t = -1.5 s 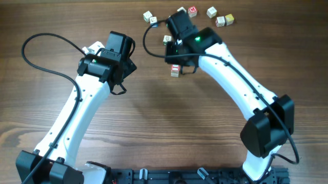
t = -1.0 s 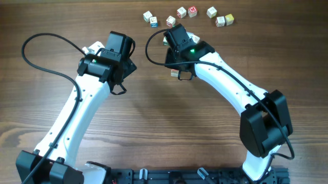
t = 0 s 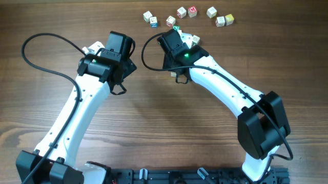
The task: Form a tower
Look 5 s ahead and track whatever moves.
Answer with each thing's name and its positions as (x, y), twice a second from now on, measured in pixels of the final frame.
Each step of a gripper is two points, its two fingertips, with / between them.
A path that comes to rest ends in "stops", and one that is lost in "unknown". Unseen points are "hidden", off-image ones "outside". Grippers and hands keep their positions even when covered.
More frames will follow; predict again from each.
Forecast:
robot's right gripper: (173, 61)/(180, 62) (173, 62)/(180, 63) (174, 62)/(180, 63) (173, 63)/(180, 64) (173, 64)/(180, 65) (172, 63)/(180, 64) (171, 63)/(181, 64) (166, 63)/(185, 64) (166, 64)/(185, 65) (167, 66)/(184, 67) (169, 66)/(181, 67)

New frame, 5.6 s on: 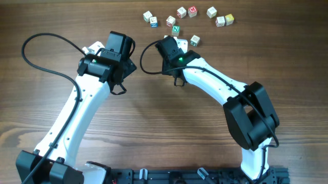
robot's right gripper: (170, 66)/(180, 67) (171, 66)/(179, 67) (169, 66)/(180, 67) (172, 69)/(182, 69) (173, 69)/(181, 69) (173, 69)/(180, 69) (167, 68)/(186, 70) (166, 68)/(186, 69) (166, 69)/(187, 69) (173, 46)/(197, 50) (161, 69)/(184, 70)

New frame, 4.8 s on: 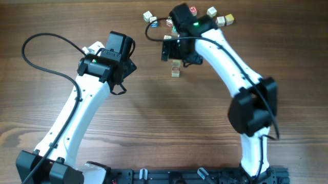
robot's right gripper: (165, 59)/(189, 61) (160, 70)/(183, 71) (161, 69)/(182, 71) (165, 47)/(191, 50) (225, 18)/(255, 26) (209, 47)/(211, 48) (195, 64)/(196, 64) (197, 64)/(197, 64) (193, 65)/(193, 65) (186, 66)/(186, 66) (182, 69)/(182, 69)

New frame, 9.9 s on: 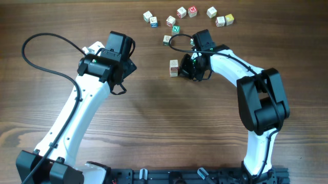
robot's right gripper: (180, 74)/(180, 74) (180, 74)/(180, 74) (179, 74)/(179, 74) (184, 75)/(184, 75) (218, 53)/(238, 62) (249, 81)/(284, 82) (281, 78)/(322, 87) (251, 70)/(285, 72) (227, 40)/(258, 36) (253, 57)/(292, 48) (234, 94)/(268, 83)

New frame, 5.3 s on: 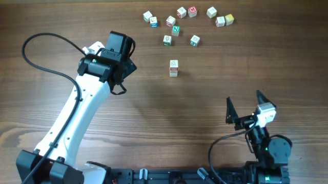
robot's left gripper: (101, 82)/(123, 66) (101, 82)/(123, 66) (101, 82)/(123, 66) (102, 82)/(125, 66) (71, 84)/(91, 60) (32, 117)/(44, 93) (37, 131)/(46, 113) (73, 91)/(100, 89) (85, 99)/(110, 95) (87, 98)/(113, 96) (88, 98)/(114, 97)

